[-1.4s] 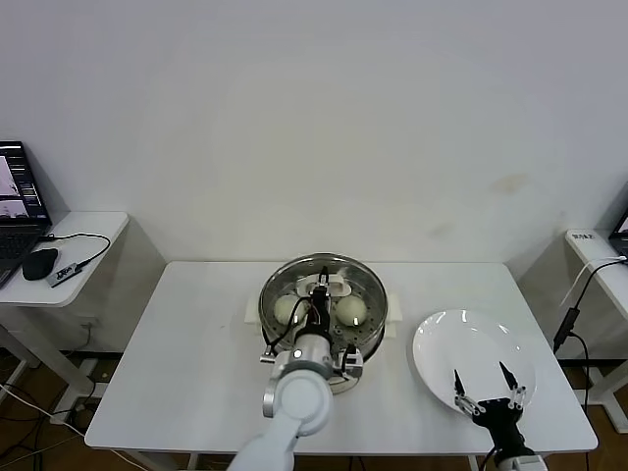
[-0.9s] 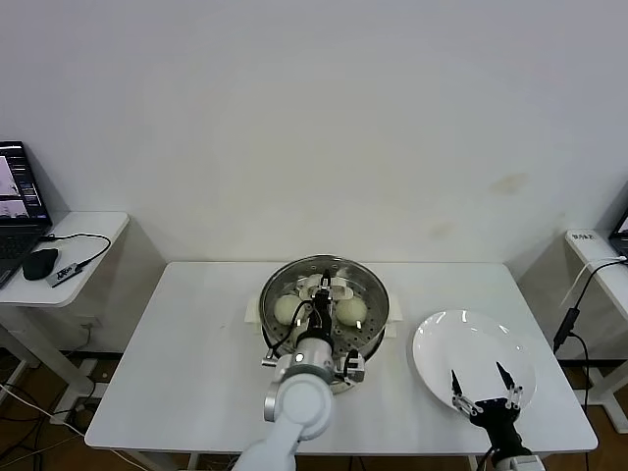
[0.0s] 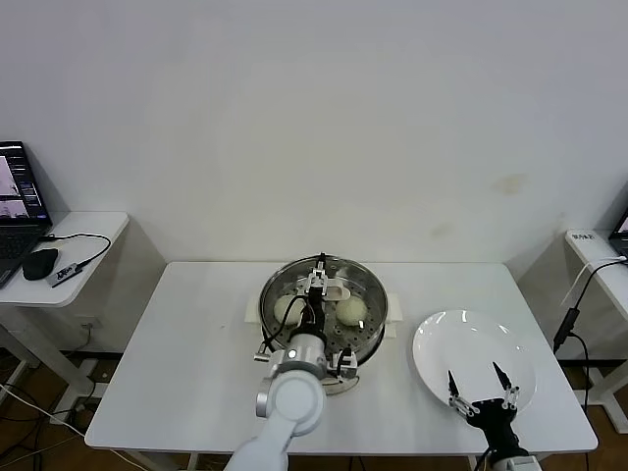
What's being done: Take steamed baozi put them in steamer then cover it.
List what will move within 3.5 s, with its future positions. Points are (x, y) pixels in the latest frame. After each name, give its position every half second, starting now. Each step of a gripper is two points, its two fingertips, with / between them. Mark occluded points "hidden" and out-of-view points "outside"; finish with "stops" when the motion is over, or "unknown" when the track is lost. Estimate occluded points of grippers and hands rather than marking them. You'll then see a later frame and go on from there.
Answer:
robot's left gripper: (324, 235)/(323, 260) (328, 244)/(328, 254) (329, 251)/(329, 254) (330, 251)/(330, 253) (331, 251)/(331, 256) (326, 247)/(328, 269) (278, 264)/(298, 295) (185, 322)/(233, 337)
robot's right gripper: (497, 348)/(453, 355) (496, 348)/(452, 355) (495, 349)/(451, 356) (494, 349)/(450, 356) (491, 350)/(447, 357) (490, 351)/(447, 359) (492, 353)/(448, 361) (488, 362)/(445, 372)

